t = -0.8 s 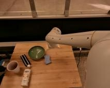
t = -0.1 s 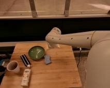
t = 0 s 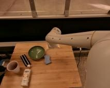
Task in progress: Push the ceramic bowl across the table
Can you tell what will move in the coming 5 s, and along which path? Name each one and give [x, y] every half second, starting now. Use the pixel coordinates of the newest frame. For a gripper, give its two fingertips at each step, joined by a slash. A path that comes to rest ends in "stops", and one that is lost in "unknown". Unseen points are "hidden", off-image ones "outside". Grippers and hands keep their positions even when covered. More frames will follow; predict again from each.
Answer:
green ceramic bowl: [37, 53] [37, 53] [37, 53] [37, 53] [37, 53] [37, 53] [37, 53] [36, 53] [32, 52] [29, 51] [28, 50]
robot's right gripper: [46, 50]/[58, 48] [46, 50]/[58, 48] [48, 50]/[56, 48] [51, 49]/[53, 49] [47, 49]/[48, 49] [48, 49]/[48, 49] [48, 51]/[49, 51] [46, 54]/[47, 54] [40, 55]/[41, 54] [37, 53]/[37, 53] [34, 52]/[35, 52]

